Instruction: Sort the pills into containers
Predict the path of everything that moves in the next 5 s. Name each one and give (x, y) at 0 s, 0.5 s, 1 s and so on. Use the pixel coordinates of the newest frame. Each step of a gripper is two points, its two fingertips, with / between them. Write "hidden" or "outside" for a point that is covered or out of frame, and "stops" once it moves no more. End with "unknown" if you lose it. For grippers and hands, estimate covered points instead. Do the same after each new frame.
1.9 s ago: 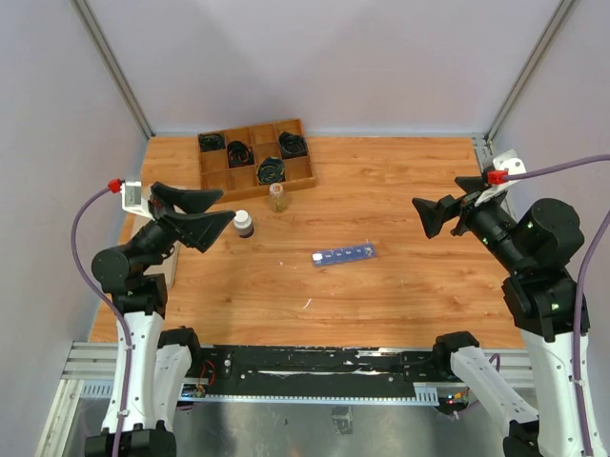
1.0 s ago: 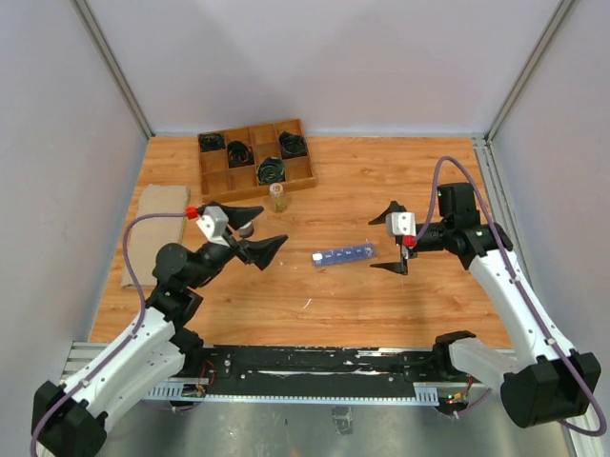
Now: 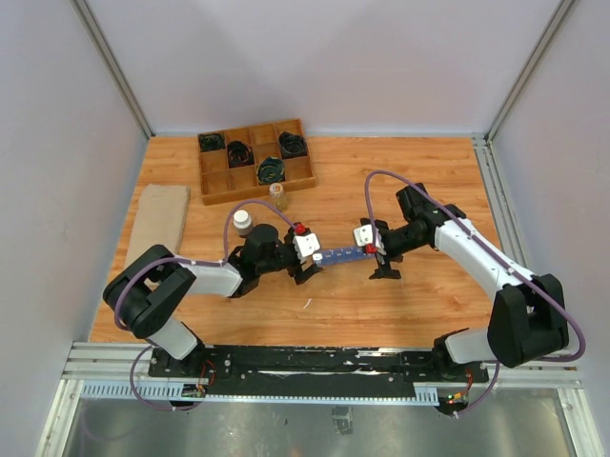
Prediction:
blue weekly pill organizer: (344, 254) (344, 254) (344, 254) (341, 263) (335, 272) (335, 273) (335, 273) (335, 274) (336, 274) (339, 275) (341, 275)
robot's left gripper: (313, 241)/(323, 269) (318, 250)/(325, 271) (321, 254)/(325, 266) (317, 261)/(321, 275) (316, 270)/(320, 284) stops
robot's right gripper: (369, 278)/(360, 244) (369, 277)/(361, 243) (369, 276)/(362, 242) (369, 281)/(361, 247) (358, 287)/(348, 256) (357, 282)/(350, 257) (356, 277)/(352, 263) (355, 275)/(351, 262) (354, 278)/(350, 263) (352, 272)/(350, 252) (352, 265)/(352, 244)

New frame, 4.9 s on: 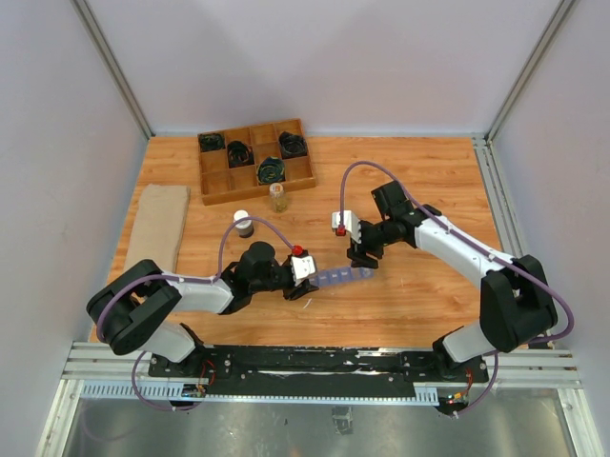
robot's left gripper: (316, 274)/(319, 288) (316, 274)/(320, 288) (316, 274)/(319, 288) (316, 274)/(319, 288) (316, 274)/(319, 288) (314, 274)/(318, 288) (315, 269)/(319, 283) (313, 266)/(318, 279) (311, 257)/(320, 276) (304, 244)/(319, 266) (283, 211)/(302, 224)
robot's right gripper: (352, 265)/(351, 245) (352, 260)/(354, 239) (352, 258)/(355, 239) (353, 259)/(356, 244) (352, 259)/(355, 247) (350, 261)/(354, 250) (347, 257)/(350, 244) (349, 253)/(352, 237) (351, 252)/(354, 234) (356, 252)/(359, 224) (358, 246)/(363, 208)

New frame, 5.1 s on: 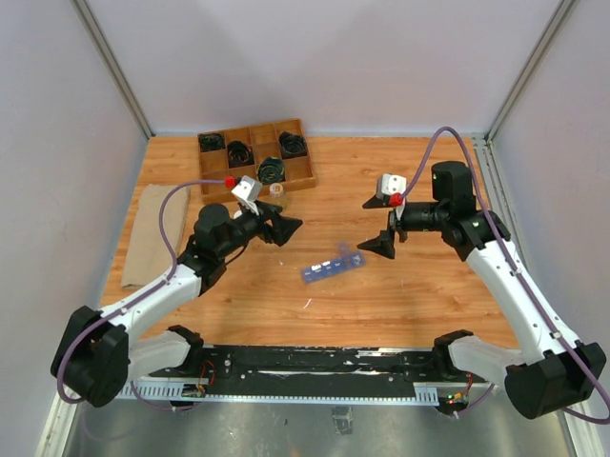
clear bottle of yellow pills: (277, 197) (277, 197) (277, 197) (277, 197) (277, 197) (277, 209) (306, 248) (323, 264) (328, 264) (331, 268) (334, 268)
robot's left gripper: (282, 208)/(301, 220) (270, 184)/(294, 185) (266, 186)/(288, 186) (268, 188)/(283, 189) (268, 187)/(284, 188) (268, 200)/(281, 200) (292, 241)/(302, 244) (308, 251)/(315, 256) (312, 252)/(319, 254) (317, 257)/(324, 259) (320, 257)/(327, 257)
robot's right gripper: (358, 245)/(363, 207) (355, 252)/(362, 217) (355, 250)/(363, 216) (355, 250)/(362, 215) (355, 251)/(362, 216) (355, 258)/(358, 222) (358, 279)/(353, 239) (350, 283)/(344, 243) (344, 281)/(340, 241) (339, 283)/(335, 244) (331, 283)/(329, 247)

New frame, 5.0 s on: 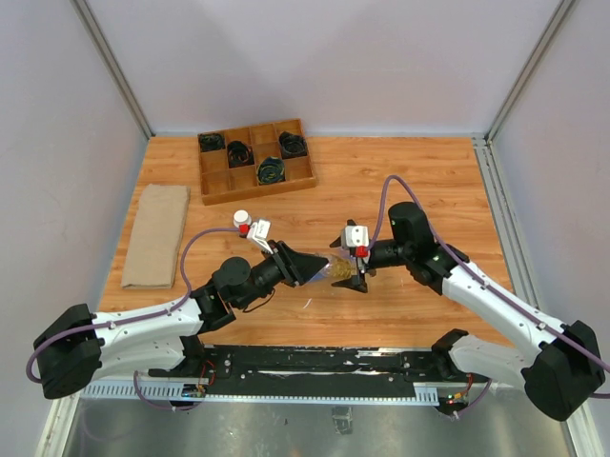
clear bottle of yellow pills: (335, 268) (334, 266) (334, 265) (339, 265) (349, 265) (360, 266) (361, 271) (361, 273) (362, 275) (371, 235) (370, 226)
robot's left gripper: (320, 257)/(327, 258) (319, 256)/(327, 256) (319, 256)/(327, 256) (320, 256)/(328, 258) (314, 250)/(322, 271) (309, 257)/(317, 297) (311, 261)/(320, 304) (310, 262)/(318, 306) (306, 265)/(312, 311) (302, 259)/(311, 300) (308, 255)/(315, 289)
robot's right gripper: (332, 284)/(329, 247) (328, 279)/(327, 251) (327, 279)/(326, 255) (326, 278)/(326, 258) (337, 281)/(333, 260) (351, 280)/(346, 258) (354, 286)/(348, 263) (355, 288)/(349, 265) (355, 290)/(349, 267) (359, 250)/(361, 228) (353, 249)/(357, 228)

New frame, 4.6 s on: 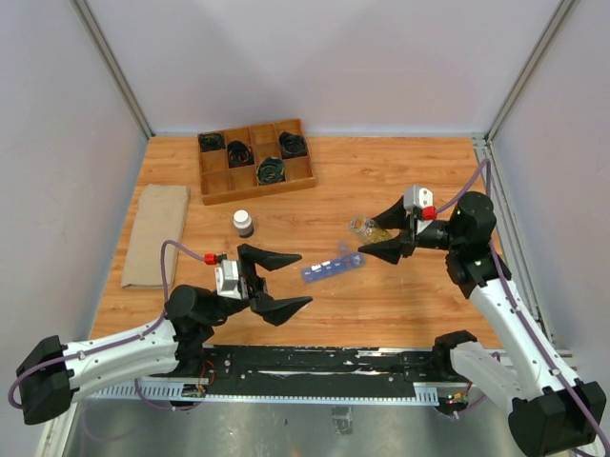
clear bottle of yellow pills: (371, 230) (369, 226) (368, 221) (364, 226) (361, 240) (362, 248) stops
robot's left gripper: (301, 257)/(311, 296) (308, 255)/(315, 289) (304, 254)/(309, 288) (299, 244)/(307, 269) (320, 223)/(332, 241) (337, 224)/(354, 248) (342, 234)/(355, 254) (347, 240)/(354, 250) (344, 242)/(351, 246) (342, 243)/(352, 244) (320, 256)/(335, 268)
robot's right gripper: (358, 247)/(360, 226) (353, 249)/(357, 228) (354, 236)/(360, 217) (348, 248)/(351, 228) (349, 257)/(352, 237) (350, 264)/(351, 243) stops

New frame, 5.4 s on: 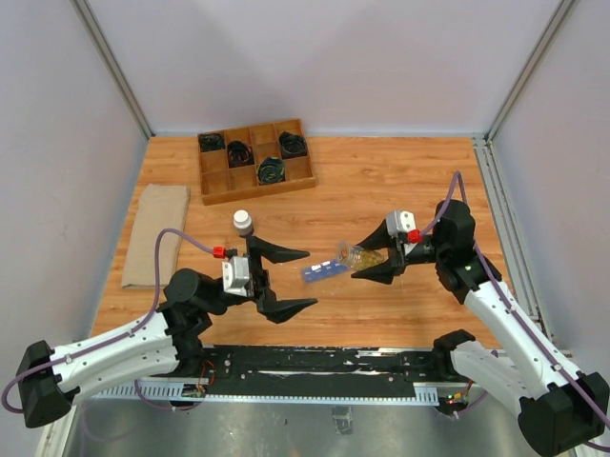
robot's left gripper: (310, 254)/(318, 298) (320, 259)/(325, 305) (317, 261)/(322, 307) (331, 256)/(333, 300) (338, 247)/(339, 284) (342, 249)/(342, 285) (346, 250)/(346, 277) (347, 251)/(347, 276) (348, 252)/(347, 278) (348, 258)/(348, 276) (346, 252)/(353, 263)

